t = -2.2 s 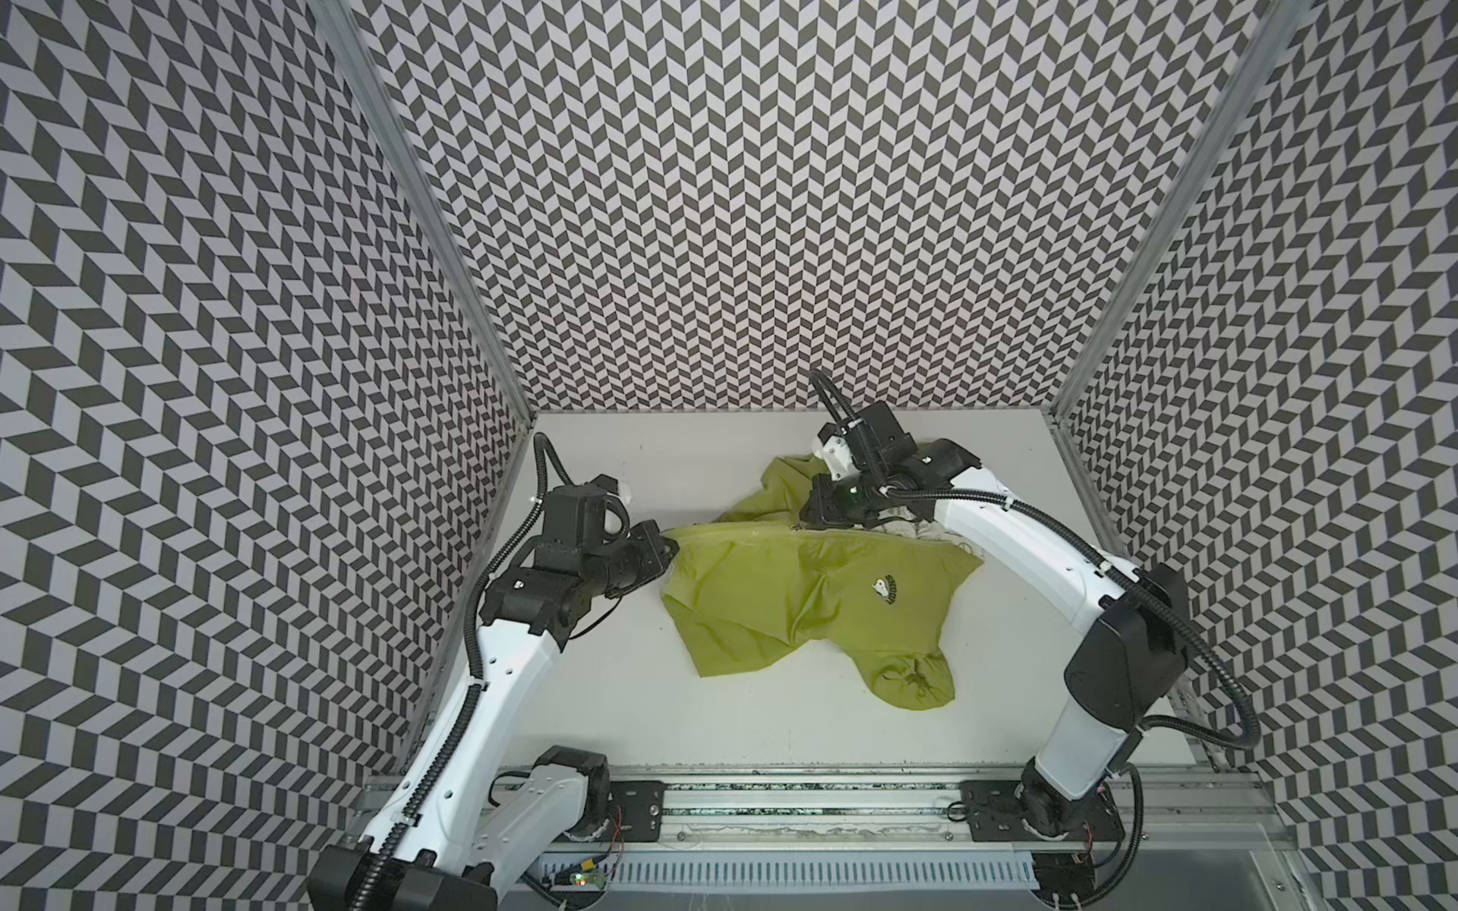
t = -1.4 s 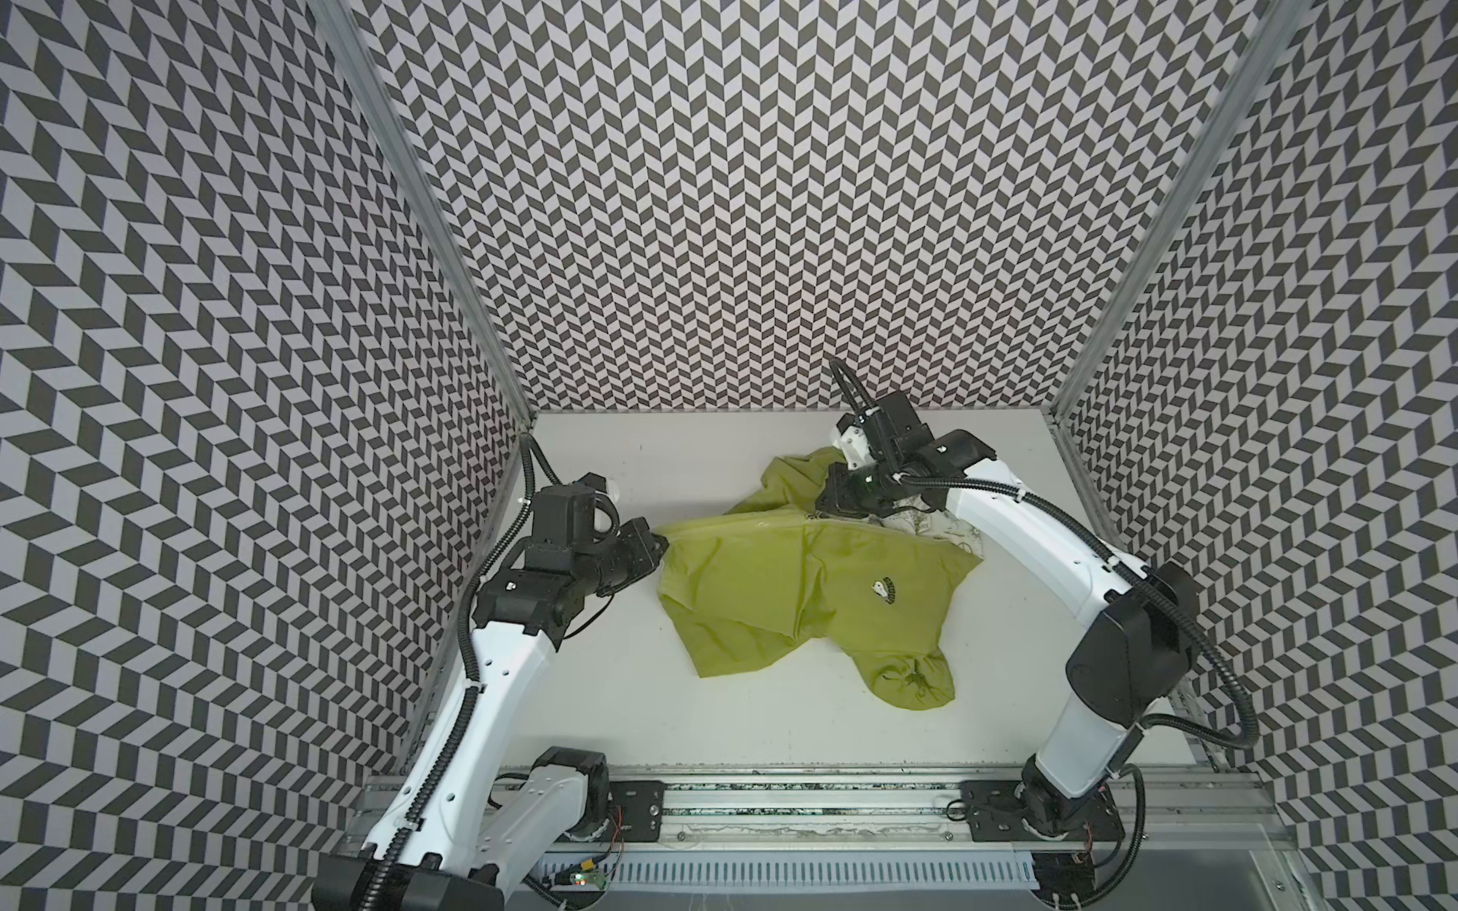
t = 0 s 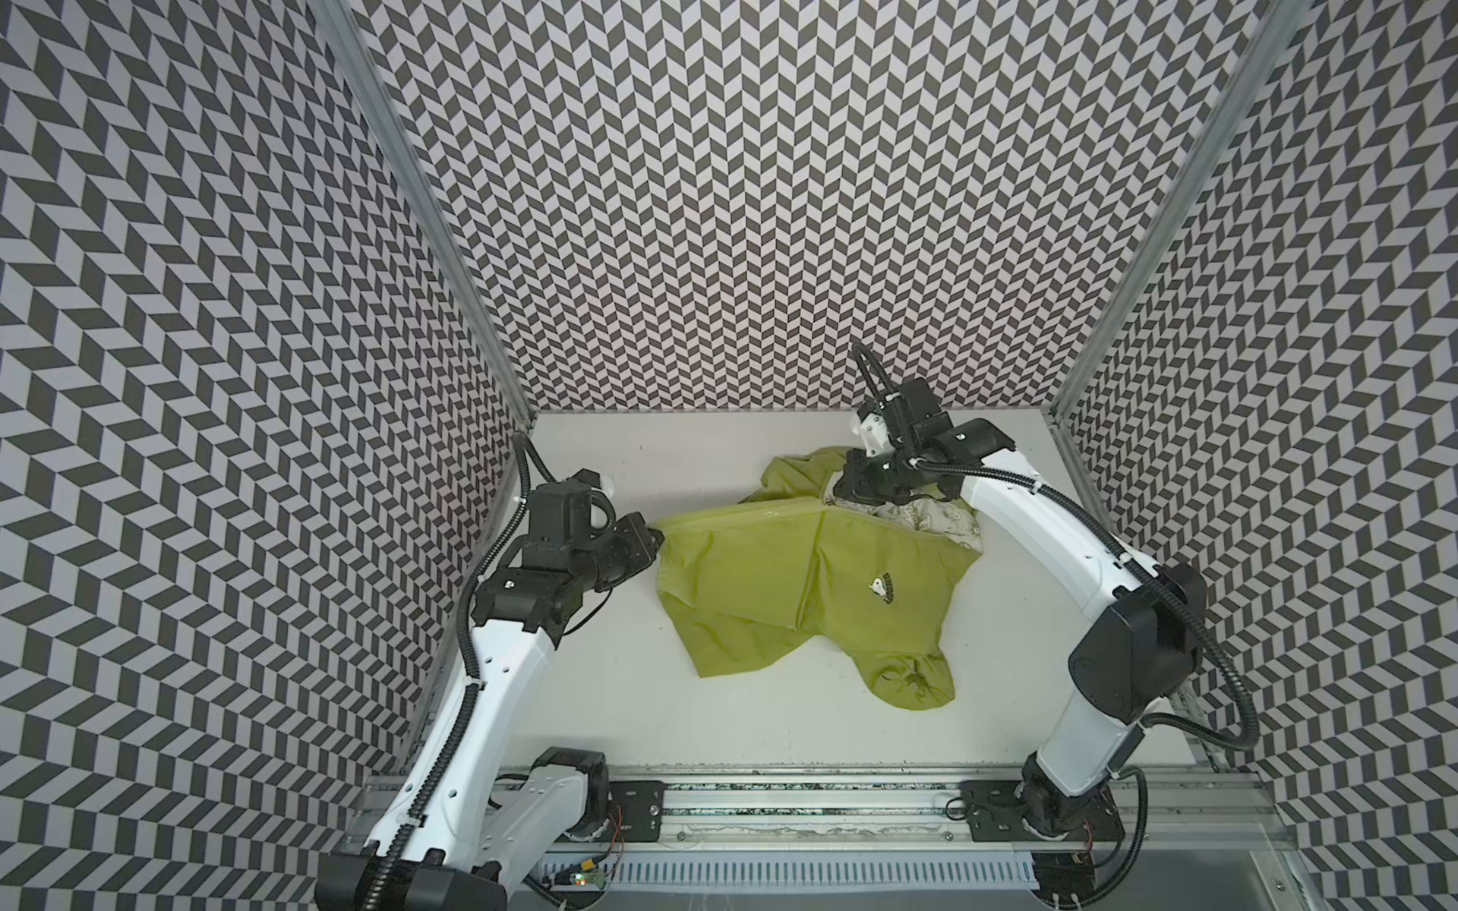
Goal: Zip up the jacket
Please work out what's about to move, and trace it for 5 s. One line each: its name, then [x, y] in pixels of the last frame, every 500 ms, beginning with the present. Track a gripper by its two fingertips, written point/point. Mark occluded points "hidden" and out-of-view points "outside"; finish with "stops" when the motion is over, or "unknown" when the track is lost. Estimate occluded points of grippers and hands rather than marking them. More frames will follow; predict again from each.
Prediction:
robot's left gripper: [659, 536]/[659, 536] [654, 535]/[654, 535] [653, 534]/[653, 534] [650, 533]/[650, 533] [648, 533]/[648, 533] [647, 532]/[647, 532] [643, 532]/[643, 532] [640, 532]/[640, 532] [640, 533]/[640, 533] [632, 532]/[633, 532] [613, 530]/[613, 530]
robot's right gripper: [839, 487]/[839, 487] [848, 486]/[848, 486] [851, 482]/[851, 482] [861, 476]/[861, 476] [878, 465]/[878, 465] [895, 458]/[896, 458] [910, 452]/[910, 452] [929, 446]/[929, 446] [945, 444]/[945, 444] stops

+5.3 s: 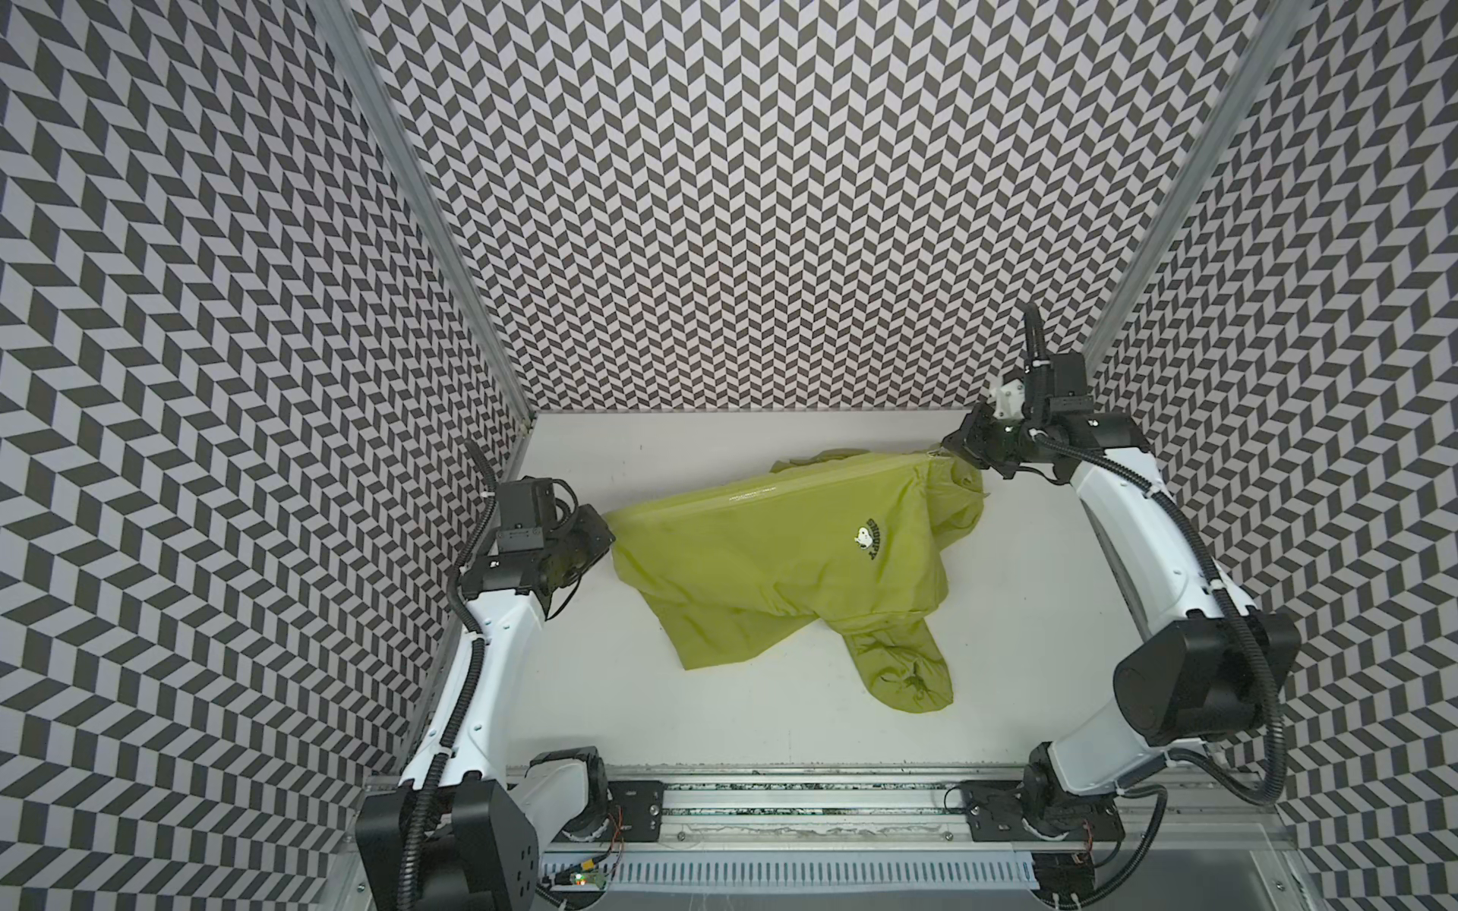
green jacket: [809, 560] [804, 560] [802, 560] [800, 558] [814, 400] [804, 414] [795, 486] [795, 524] stops
robot's left gripper: [604, 532]/[604, 532] [591, 535]/[591, 535] [588, 537]/[588, 537] [588, 527]/[588, 527] [616, 329]/[616, 329] [627, 406]/[627, 406] [603, 546]/[603, 545] [593, 587]/[603, 568] [581, 564]/[610, 518] [606, 439]/[667, 428] [549, 532]/[606, 514]
robot's right gripper: [951, 439]/[951, 439] [953, 439]/[953, 439] [952, 438]/[952, 438] [948, 434]/[948, 434] [977, 272]/[977, 272] [969, 356]/[969, 356] [952, 541]/[952, 541] [957, 575]/[969, 590] [973, 536]/[993, 555] [970, 467]/[1005, 473] [994, 499]/[1028, 505]

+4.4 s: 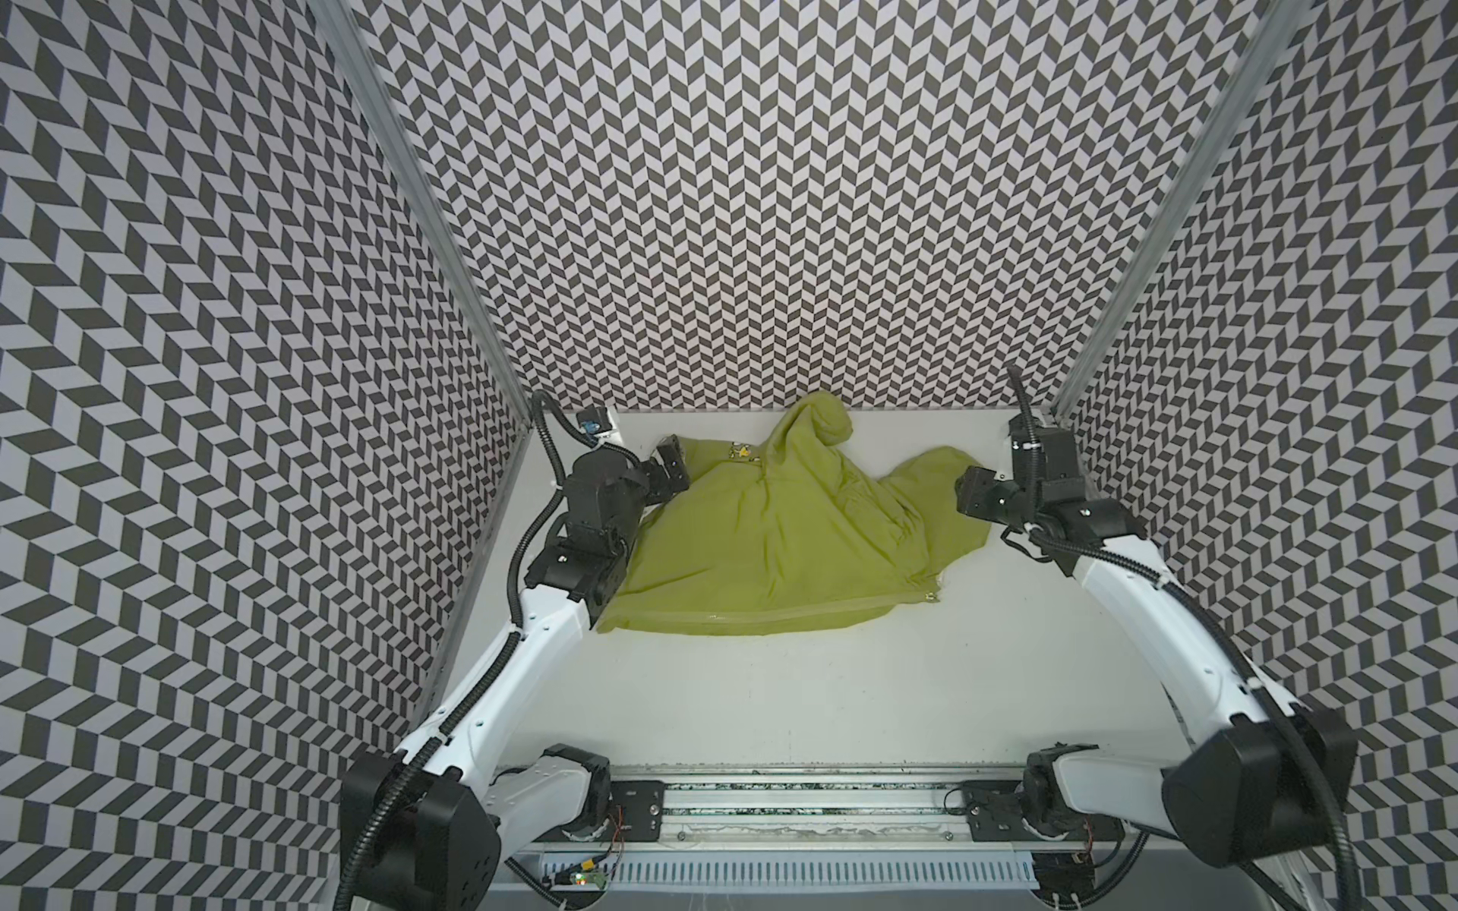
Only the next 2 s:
robot's left gripper: [613, 453]/[671, 439] [554, 497]/[613, 478] [548, 552]/[601, 533] [568, 543]/[621, 529] [569, 539]/[622, 525]
robot's right gripper: [965, 481]/[997, 488] [994, 486]/[1027, 493] [977, 528]/[1011, 532] [962, 543]/[1006, 545] [957, 525]/[1013, 529]

